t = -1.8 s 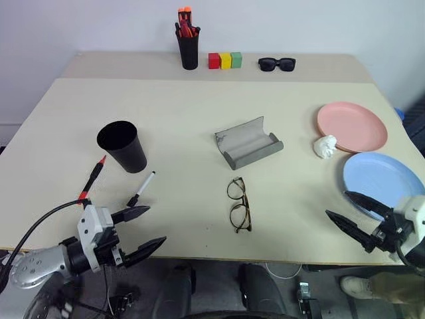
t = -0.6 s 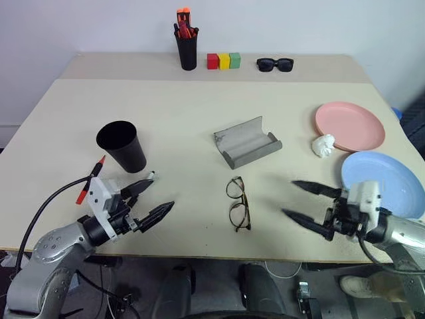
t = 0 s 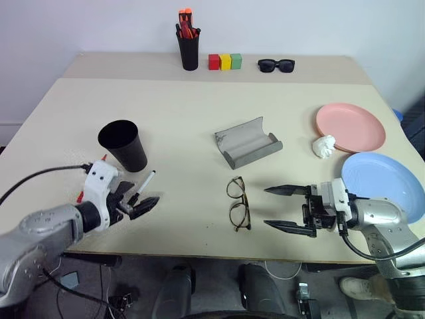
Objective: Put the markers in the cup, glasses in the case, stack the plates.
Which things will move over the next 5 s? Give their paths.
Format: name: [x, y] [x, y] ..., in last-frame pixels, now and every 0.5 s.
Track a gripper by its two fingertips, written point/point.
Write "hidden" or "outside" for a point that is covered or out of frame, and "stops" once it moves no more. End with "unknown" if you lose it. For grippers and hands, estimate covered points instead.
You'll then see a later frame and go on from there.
white marker with black cap: [141, 189] [141, 189] [140, 189] [165, 198] [166, 198] [166, 198] [168, 200] stops
left gripper: [135, 184]/[159, 197] [129, 190]/[153, 199] [134, 179]/[154, 190] [166, 197]/[173, 202] [166, 181]/[173, 186] [166, 186]/[177, 197] [168, 192]/[177, 200] [166, 188]/[178, 204] [163, 186]/[177, 210] [164, 186]/[175, 211] [165, 187]/[170, 204]
right gripper: [264, 190]/[264, 221] [262, 185]/[260, 216] [261, 183]/[259, 213] [261, 179]/[258, 209] [262, 173]/[256, 202] [262, 174]/[256, 203] [264, 176]/[257, 204] [265, 176]/[259, 204] [266, 179]/[259, 208] [271, 201]/[272, 235] [271, 195]/[272, 228]

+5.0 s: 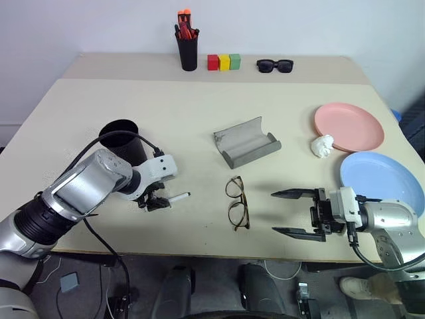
white marker with black cap: [169, 201] [182, 163] [195, 126] [138, 78] [108, 85] [104, 104] hidden hidden hidden hidden hidden
red and black marker: hidden hidden hidden [90, 180] [90, 180] [90, 180] [89, 180] [86, 182] [82, 183] stops
left gripper: [165, 187]/[170, 204] [179, 157]/[184, 166] [193, 126]/[197, 128] [135, 77]/[141, 78] [105, 83]/[112, 83] [93, 106]/[116, 107] [86, 113]/[129, 117] [72, 141]/[108, 149] [57, 169]/[88, 182] [67, 172]/[90, 187] [77, 168]/[96, 184]
right gripper: [271, 195]/[272, 228] [270, 181]/[267, 213] [269, 167]/[263, 197] [257, 156]/[253, 186] [252, 155]/[249, 184] [252, 157]/[250, 185] [252, 157]/[250, 186] [247, 156]/[245, 184] [242, 154]/[241, 182] [239, 165]/[239, 194] [234, 176]/[236, 209]

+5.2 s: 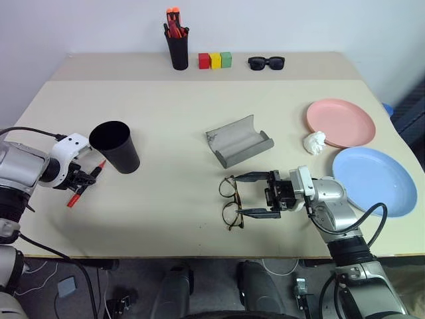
red and black marker: [86, 184] [82, 200] [93, 216] [144, 138] [130, 84] [83, 68] [79, 100] [86, 103] hidden hidden hidden
left gripper: [85, 174]/[96, 181] [84, 191]/[91, 196] [95, 208]/[101, 213] [143, 135]/[149, 139] [127, 83]/[136, 86] [77, 69]/[89, 69] [73, 98]/[84, 97] [79, 100]/[97, 99] [93, 95]/[127, 99] [176, 81]/[196, 97] [224, 134]/[232, 151]
right gripper: [233, 179]/[235, 211] [235, 177]/[237, 208] [235, 171]/[235, 201] [238, 157]/[236, 186] [244, 132]/[238, 160] [245, 129]/[239, 156] [246, 129]/[239, 155] [247, 131]/[240, 158] [251, 134]/[242, 160] [267, 136]/[254, 158] [283, 141]/[267, 160]

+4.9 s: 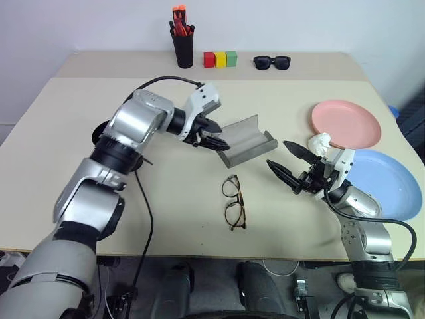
gray glasses case: [244, 142] [244, 142] [240, 140] [232, 141] [226, 150] stops
left gripper: [222, 130]/[230, 148] [233, 148]/[238, 163] [226, 149]/[231, 159] [215, 152]/[219, 158] [207, 161]/[211, 167] [217, 140]/[223, 164] [207, 173]/[202, 205] [184, 170]/[185, 208] [171, 175]/[176, 216] [170, 180]/[175, 221] [171, 182]/[176, 223]
right gripper: [283, 141]/[266, 160] [286, 140]/[268, 159] [286, 138]/[268, 157] [287, 137]/[268, 156] [286, 142]/[268, 161] [294, 154]/[275, 167] [278, 190]/[267, 204] [256, 193]/[248, 209] [243, 198]/[237, 214] [234, 198]/[229, 214] [232, 195]/[225, 209]

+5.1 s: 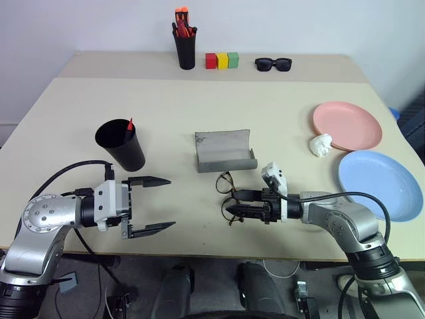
tortoiseshell eyeglasses: [230, 198] [224, 203] [224, 203] [224, 203] [224, 203] [224, 203] [227, 203] [236, 193] [244, 183] [246, 181] [247, 180]
left gripper: [171, 182]/[176, 223] [173, 182]/[178, 222] [174, 183]/[179, 222] [178, 177]/[184, 215] [182, 175]/[187, 213] [182, 175]/[187, 213] [181, 175]/[186, 212] [182, 174]/[187, 211] [184, 172]/[188, 210] [186, 173]/[190, 210] [185, 175]/[191, 212]
right gripper: [232, 194]/[225, 209] [229, 200]/[228, 205] [237, 180]/[229, 194] [242, 169]/[226, 189] [236, 171]/[226, 201] [219, 175]/[216, 206] [218, 176]/[218, 204] [234, 163]/[231, 191] [252, 148]/[245, 177] [259, 166]/[251, 191] [249, 168]/[231, 183]

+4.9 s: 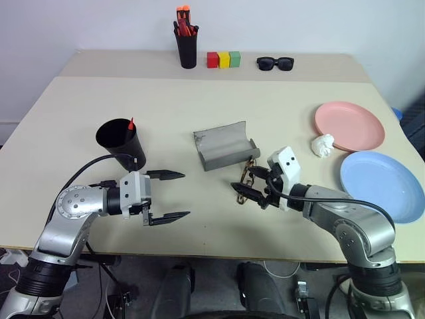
tortoiseshell eyeglasses: [247, 181] [248, 175] [248, 175] [248, 175] [248, 175] [243, 180] [252, 178] [280, 174] [262, 160] [269, 156] [267, 155]
right gripper: [248, 169]/[230, 184] [258, 161]/[236, 173] [253, 160]/[235, 172] [249, 160]/[234, 172] [252, 160]/[246, 167] [252, 166]/[241, 177] [259, 166]/[249, 174] [288, 165]/[279, 171] [279, 146]/[261, 154] [297, 138]/[278, 140] [292, 144]/[272, 146]

